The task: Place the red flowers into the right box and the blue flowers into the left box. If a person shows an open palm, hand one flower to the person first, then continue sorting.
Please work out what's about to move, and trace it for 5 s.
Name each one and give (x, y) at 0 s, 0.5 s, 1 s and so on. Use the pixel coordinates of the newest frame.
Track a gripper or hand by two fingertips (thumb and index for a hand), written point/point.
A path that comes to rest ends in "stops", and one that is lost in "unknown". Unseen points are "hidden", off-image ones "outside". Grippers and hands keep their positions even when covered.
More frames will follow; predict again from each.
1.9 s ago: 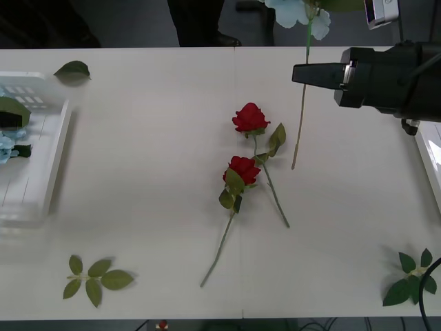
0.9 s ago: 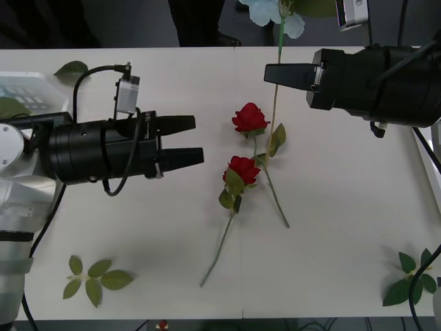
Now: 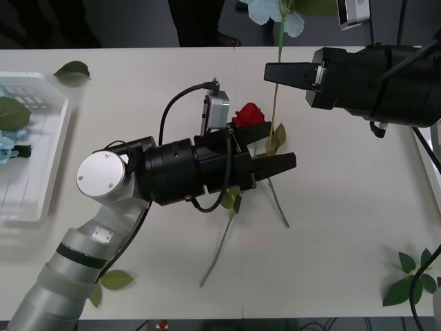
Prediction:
blue hydrangea flower: (281, 41) (282, 40) (253, 31) (216, 20) (67, 24) hidden hidden (6, 114) (12, 112) (16, 110) (15, 109)
red rose: (261, 150) (261, 150) (261, 150) (261, 150) (261, 150) (261, 150) (261, 150) (261, 150) (261, 150) (261, 150) (270, 145)
robot's left gripper: (294, 156)/(275, 129) (287, 140)/(287, 140) (287, 140)/(287, 140) (240, 121)/(240, 121) (75, 117)/(75, 117) outside outside outside outside outside (60, 137)/(16, 128)
robot's right gripper: (264, 68)/(264, 68) (264, 68)/(264, 68) (266, 66)/(267, 65) (290, 82)/(290, 79) (328, 102)/(336, 97) (325, 122)/(353, 125) (306, 130)/(344, 132) (272, 139)/(310, 136) (251, 150)/(286, 145) (250, 163)/(283, 157) (263, 159)/(267, 158)

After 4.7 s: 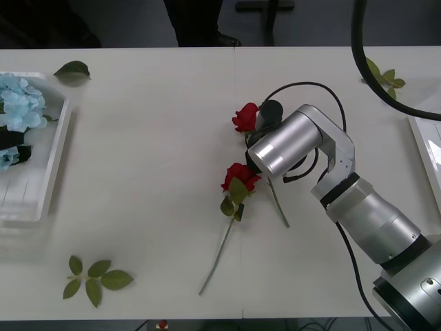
red rose: (261, 150) (276, 142) (292, 134) hidden hidden hidden hidden hidden (437, 141) stops
red rose: (232, 212) (232, 212) (232, 212) (232, 212) (232, 212) (232, 212) (232, 212) (232, 212) (233, 212) (232, 211) (215, 201)
human hand: outside outside outside outside outside outside outside outside outside (301, 35)/(288, 60) (280, 82)/(260, 108)
robot's left gripper: (20, 137)/outside (73, 145)/(31, 139) (111, 160)/(76, 150) (116, 161)/(81, 150) (169, 177)/(137, 164) (215, 191)/(180, 176) (233, 199)/(198, 181) (251, 211)/(218, 191) (255, 215)/(226, 197) (242, 203)/(240, 202) (221, 189)/(220, 189)
robot's right gripper: (255, 162)/(278, 158) (264, 160)/(264, 159) (286, 145)/(287, 145) (356, 119)/(356, 119) (439, 105)/(440, 105) outside outside outside outside outside (440, 128)/outside

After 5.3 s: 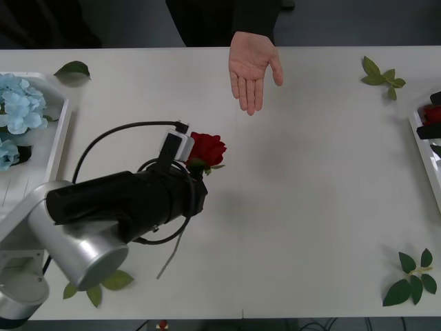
red rose: (194, 188) (199, 141) (217, 74) (256, 59) (269, 64) (281, 68) (287, 72) (295, 74) (338, 48) (341, 30) (334, 20)
human hand: (280, 84)/(258, 110) (273, 88)/(250, 111) (268, 89)/(245, 113) (268, 90)/(245, 113) (268, 90)/(245, 113) (268, 90)/(245, 113) (268, 90)/(245, 113) (267, 92)/(247, 115) (268, 92)/(251, 118) (290, 79)/(291, 95) (311, 65)/(329, 71)
robot's left gripper: (199, 178)/(199, 178) (192, 133)/(192, 133) (216, 63)/(216, 63) (256, 40)/(256, 40) (292, 50)/(291, 50) (291, 51)/(291, 51) (291, 51)/(291, 51) (289, 58)/(270, 61) (203, 111)/(182, 103) (137, 137)/(126, 105) (112, 136)/(102, 92)
robot's right gripper: (421, 130)/(432, 101) (393, 120)/(400, 108) (380, 111)/(360, 112) (333, 113)/(317, 109) (296, 118)/(283, 115) (286, 122)/(276, 119) (276, 125)/(276, 125) (277, 125)/(277, 125) (321, 85)/(321, 85) (316, 23)/(317, 23) (318, 10)/(319, 10)

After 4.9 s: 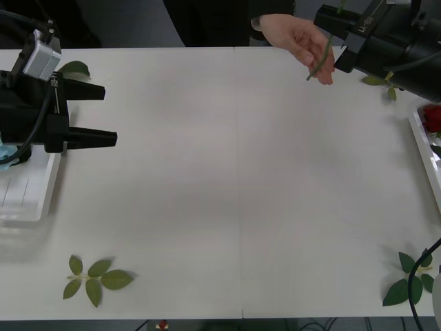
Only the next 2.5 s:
robot's left gripper: (113, 136)/(103, 96) (117, 152)/(111, 108) (131, 142)/(123, 96) stops
robot's right gripper: (318, 10)/(318, 10) (314, 19)/(324, 6) (304, 50)/(330, 15) (365, 98)/(380, 54) (394, 136)/(399, 89) (394, 147)/(395, 101)

